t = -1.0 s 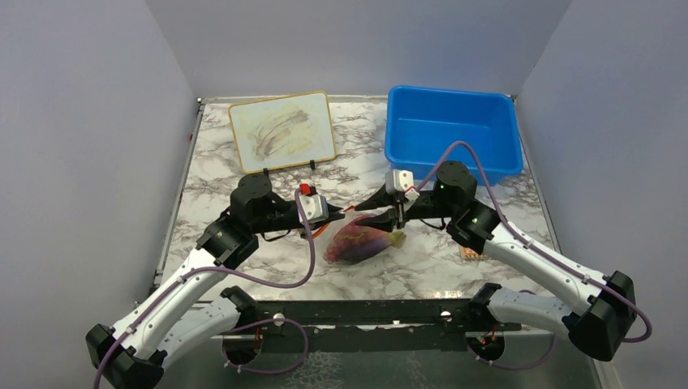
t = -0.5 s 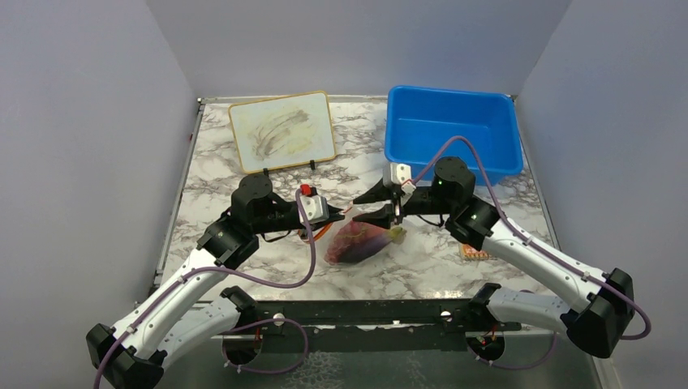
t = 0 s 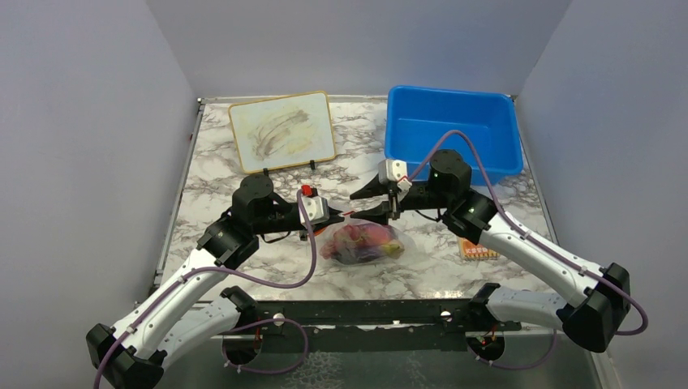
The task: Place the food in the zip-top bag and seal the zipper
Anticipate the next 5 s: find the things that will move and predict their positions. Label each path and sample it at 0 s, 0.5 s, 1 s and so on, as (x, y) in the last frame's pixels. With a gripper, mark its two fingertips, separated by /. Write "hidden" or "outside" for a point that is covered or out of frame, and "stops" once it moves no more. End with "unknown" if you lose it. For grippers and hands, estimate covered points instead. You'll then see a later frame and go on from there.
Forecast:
clear zip-top bag of food with red zipper: (362, 240) (363, 240) (363, 240) (363, 240) (361, 238) (360, 234) (363, 229) (365, 225) (369, 221) stops
robot's left gripper: (345, 216)/(345, 216) (345, 216)/(345, 217) (345, 216)/(345, 217) (345, 217)/(345, 218) (344, 217)/(344, 218) (341, 217)/(341, 218) (337, 217)/(337, 218) (331, 217)/(331, 218) (322, 222)/(322, 222) (316, 223)/(316, 224) (313, 222)/(313, 223)
robot's right gripper: (350, 214)/(349, 198) (347, 217)/(346, 206) (345, 217)/(344, 211) (348, 216)/(348, 214) (356, 212)/(356, 211) (369, 206)/(370, 204) (382, 197)/(382, 195) (393, 186)/(394, 184) (405, 181)/(406, 180) (413, 178)/(415, 177) (414, 180)/(415, 178)

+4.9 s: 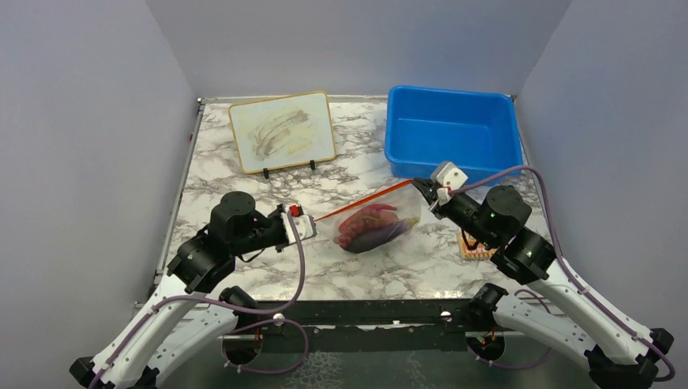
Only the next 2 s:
clear zip-top bag of food with red zipper: (373, 218) (362, 239) (346, 257) (342, 240) (339, 233)
robot's left gripper: (314, 221)/(314, 222) (305, 223)/(305, 224) (313, 224)/(313, 224) (305, 209)/(306, 210) (283, 186)/(306, 198)
robot's right gripper: (415, 178)/(416, 176) (416, 210)/(416, 209) (391, 224)/(392, 223) (373, 202)/(386, 186) (380, 190)/(406, 166)

